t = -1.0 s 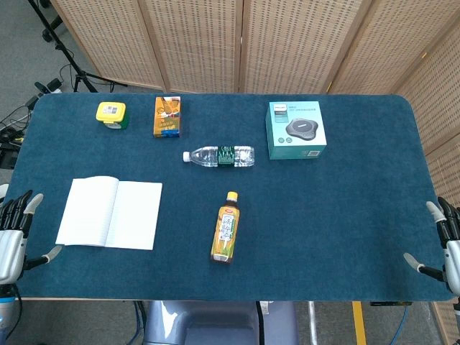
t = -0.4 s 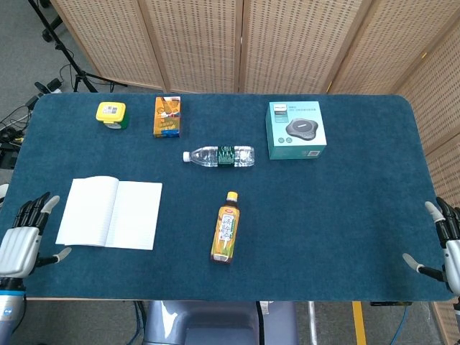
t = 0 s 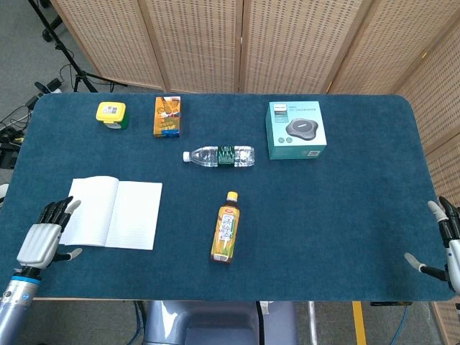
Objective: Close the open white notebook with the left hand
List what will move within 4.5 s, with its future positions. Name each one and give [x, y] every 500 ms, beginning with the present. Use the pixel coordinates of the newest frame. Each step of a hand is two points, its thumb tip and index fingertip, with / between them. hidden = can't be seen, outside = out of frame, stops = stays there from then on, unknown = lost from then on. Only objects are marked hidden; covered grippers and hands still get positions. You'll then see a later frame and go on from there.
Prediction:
white notebook: [110, 213] [110, 213] [110, 213] [110, 213] [109, 212] [109, 208] [110, 202] [128, 202] [142, 205] [143, 207]
left robot hand: [81, 249]/[80, 201] [91, 249]/[92, 207] [92, 250]/[93, 208] [91, 247]/[90, 206] [86, 243]/[86, 204] [81, 236]/[86, 203] [83, 227]/[103, 205] [104, 226]/[130, 219] [122, 231]/[151, 224] [120, 234]/[146, 216]

